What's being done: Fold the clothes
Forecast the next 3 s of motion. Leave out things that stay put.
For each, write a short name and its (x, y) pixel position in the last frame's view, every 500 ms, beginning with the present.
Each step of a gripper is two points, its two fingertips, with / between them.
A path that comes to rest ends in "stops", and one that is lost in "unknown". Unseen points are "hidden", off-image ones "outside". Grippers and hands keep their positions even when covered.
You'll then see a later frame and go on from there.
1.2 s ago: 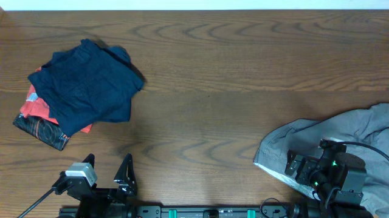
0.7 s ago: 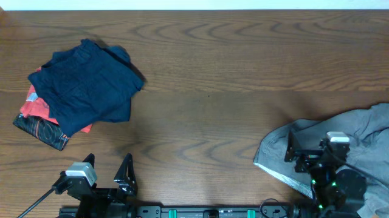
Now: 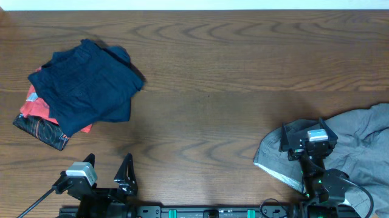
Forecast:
robot's left gripper: (94, 153)/(130, 154) (94, 153)/(130, 154) (92, 152)/(125, 145) (99, 127)/(129, 121) stops

